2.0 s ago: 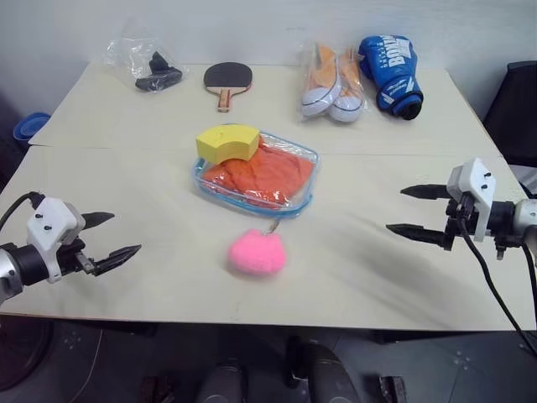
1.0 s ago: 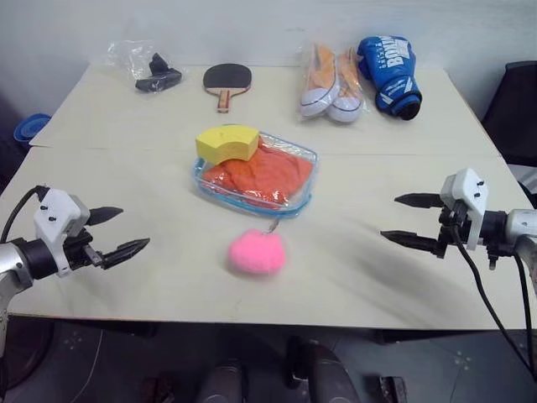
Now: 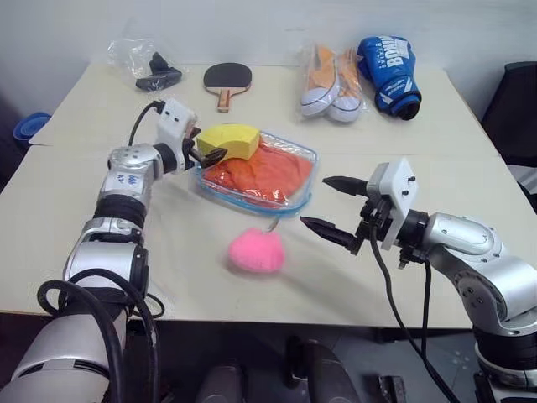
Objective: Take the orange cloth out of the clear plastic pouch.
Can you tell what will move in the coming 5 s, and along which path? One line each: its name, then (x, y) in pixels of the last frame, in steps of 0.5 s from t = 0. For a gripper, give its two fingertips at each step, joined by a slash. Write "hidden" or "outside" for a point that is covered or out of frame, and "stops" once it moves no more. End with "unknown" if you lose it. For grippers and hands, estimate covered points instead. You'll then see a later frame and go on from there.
yellow curved sponge: (227, 143) (219, 140) (166, 144) (82, 195) (63, 211) hidden hidden hidden hidden (63, 213) (63, 213)
clear plastic pouch with blue trim: (256, 171) (254, 171) (248, 170) (256, 170) (252, 171) (253, 171) (254, 170) (248, 179) (241, 188) (234, 193) (223, 191)
orange cloth: (258, 171) (257, 171) (251, 170) (259, 170) (254, 171) (255, 171) (256, 170) (249, 179) (242, 188) (234, 193) (226, 190)
left gripper: (206, 132)/(227, 150) (202, 136)/(218, 151) (151, 142)/(168, 156) (74, 199)/(96, 208) (13, 233)/(54, 241) (73, 210)/(98, 226) (195, 164)/(196, 194) (197, 185)/(198, 206) (199, 206)/(200, 218) (194, 216)/(195, 223) (184, 213)/(185, 228)
right gripper: (322, 180)/(300, 217) (316, 175)/(294, 215) (306, 180)/(289, 223) (291, 193)/(284, 239) (293, 197)/(287, 241) (303, 196)/(293, 239) (315, 194)/(300, 236) (315, 200)/(301, 243) (314, 207)/(302, 250) (310, 214)/(301, 257) (308, 216)/(301, 260)

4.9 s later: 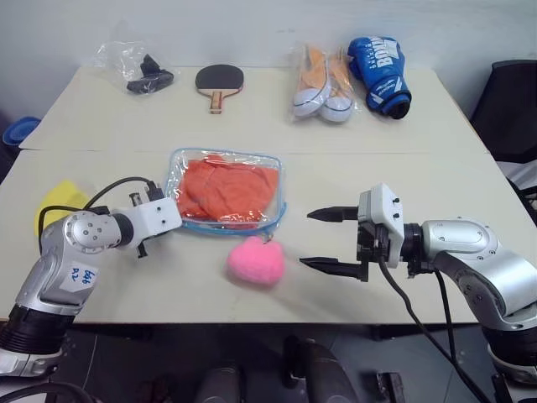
clear plastic pouch with blue trim: (222, 191) (227, 191) (228, 191) (224, 191) (222, 191) (218, 187) (214, 182) (210, 182) (206, 182) (205, 183) (209, 182)
orange cloth: (226, 191) (229, 190) (232, 190) (227, 190) (226, 190) (221, 186) (215, 183) (211, 182) stops
pink plush keychain: (256, 261) (259, 260) (270, 262) (248, 260) (238, 257) (214, 252) (210, 253) (205, 260) (191, 260) stops
left gripper: (180, 211)/(181, 222) (200, 222)/(201, 250) (256, 246)/(251, 268) (237, 256)/(233, 268) (226, 255)/(225, 265) (202, 248)/(201, 258) (195, 250)/(196, 261) (190, 257)/(192, 268) (175, 253)/(178, 270) (174, 230)/(173, 267) (174, 189)/(171, 218)
right gripper: (306, 216)/(299, 259) (316, 217)/(310, 260) (323, 218)/(313, 261) (301, 205)/(294, 246) (277, 203)/(277, 226) (286, 217)/(286, 228) (280, 216)/(280, 231) (258, 208)/(256, 234) (251, 207)/(248, 237) (264, 209)/(261, 240) (284, 209)/(280, 242)

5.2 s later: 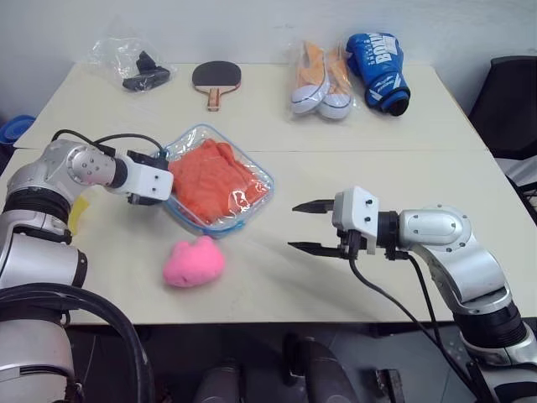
yellow curved sponge: (60, 214) (60, 214) (65, 210) (67, 209) (69, 207) (66, 209) (69, 208) (72, 207) (71, 208) (71, 209) (67, 210)
clear plastic pouch with blue trim: (211, 181) (216, 181) (232, 206) (233, 202) (235, 200) (229, 200) (232, 200) (233, 200) (230, 199) stops
orange cloth: (211, 181) (215, 181) (234, 204) (235, 200) (237, 198) (232, 198) (235, 198) (237, 198) (236, 197) stops
pink plush keychain: (194, 263) (194, 263) (213, 279) (221, 281) (225, 284) (302, 287) (291, 289) (278, 295) (273, 295) (269, 294) (242, 285)
left gripper: (174, 172)/(169, 199) (177, 188)/(176, 195) (200, 234)/(199, 240) (212, 226)/(204, 241) (229, 219)/(212, 247) (251, 254)/(237, 278) (273, 241)/(267, 265) (285, 254)/(277, 278) (279, 288)/(269, 307) (272, 290)/(268, 296) (245, 281)/(241, 288)
right gripper: (292, 209)/(287, 243) (294, 208)/(289, 242) (290, 212)/(286, 247) (290, 220)/(289, 254) (292, 228)/(293, 261) (298, 233)/(300, 265) (303, 235)/(302, 270) (306, 247)/(302, 281) (317, 247)/(313, 280) (316, 236)/(314, 269) (289, 235)/(289, 254)

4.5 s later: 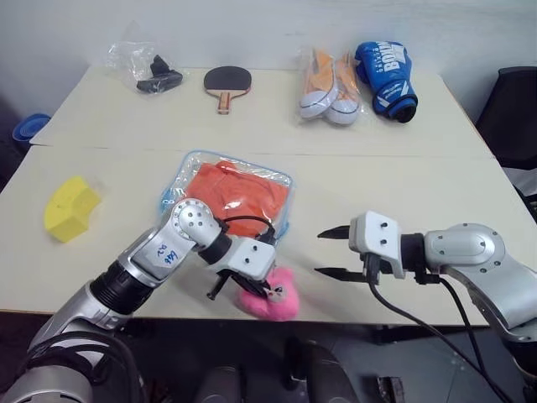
clear plastic pouch with blue trim: (230, 200) (227, 200) (225, 200) (237, 204) (263, 210) (266, 212) (267, 213) (266, 213) (267, 213) (273, 211) (285, 207)
orange cloth: (236, 198) (232, 198) (229, 198) (242, 202) (265, 212) (268, 212) (268, 212) (266, 213) (266, 213) (274, 212) (285, 210)
pink plush keychain: (269, 294) (242, 285) (215, 275) (205, 268) (137, 231) (159, 231) (159, 231) (155, 232) (152, 234) (158, 233) (166, 233)
left gripper: (272, 290)/(268, 296) (245, 281)/(241, 288) (217, 273)/(214, 280) (206, 263)/(202, 270) (134, 226)/(133, 234) (161, 228)/(163, 238) (151, 220)/(155, 244) (156, 207)/(158, 244) (225, 199)/(213, 235) (227, 209)/(218, 226) (240, 215)/(239, 220)
right gripper: (316, 236)/(314, 269) (289, 235)/(289, 254) (263, 233)/(263, 240) (278, 238)/(281, 243) (310, 247)/(315, 252) (312, 246)/(316, 254) (321, 229)/(319, 259) (334, 217)/(324, 261) (335, 218)/(323, 262) (332, 222)/(320, 266) (326, 225)/(316, 268)

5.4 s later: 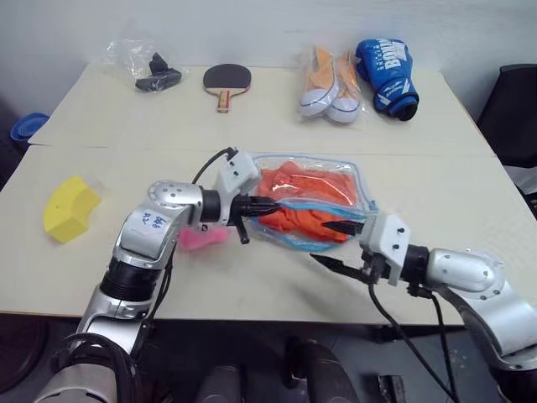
clear plastic pouch with blue trim: (307, 201) (312, 200) (317, 199) (318, 199) (319, 197) (327, 188) (336, 179) (353, 180) (298, 165) (305, 213) (285, 212)
orange cloth: (305, 201) (309, 200) (311, 199) (313, 200) (313, 206) (303, 223) (292, 239) (291, 251) (331, 251) (411, 217) (435, 207)
pink plush keychain: (202, 229) (210, 227) (213, 227) (218, 227) (220, 225) (227, 219) (233, 212) (237, 206) (220, 197) (221, 221) (199, 218)
left gripper: (279, 203)/(280, 208) (284, 199)/(284, 205) (289, 199)/(289, 205) (293, 196)/(293, 202) (291, 191)/(291, 196) (284, 182)/(284, 187) (277, 173)/(277, 178) (283, 174)/(283, 179) (241, 169)/(241, 174) (240, 197)/(240, 203) (222, 184)/(221, 193)
right gripper: (321, 224)/(310, 254) (312, 214)/(300, 236) (307, 208)/(297, 227) (304, 214)/(299, 222) (310, 222)/(307, 227) (305, 235)/(303, 240) (299, 247)/(298, 252) (302, 256)/(301, 260) (341, 260)/(342, 264) (417, 232)/(417, 237) (440, 217)/(433, 231)

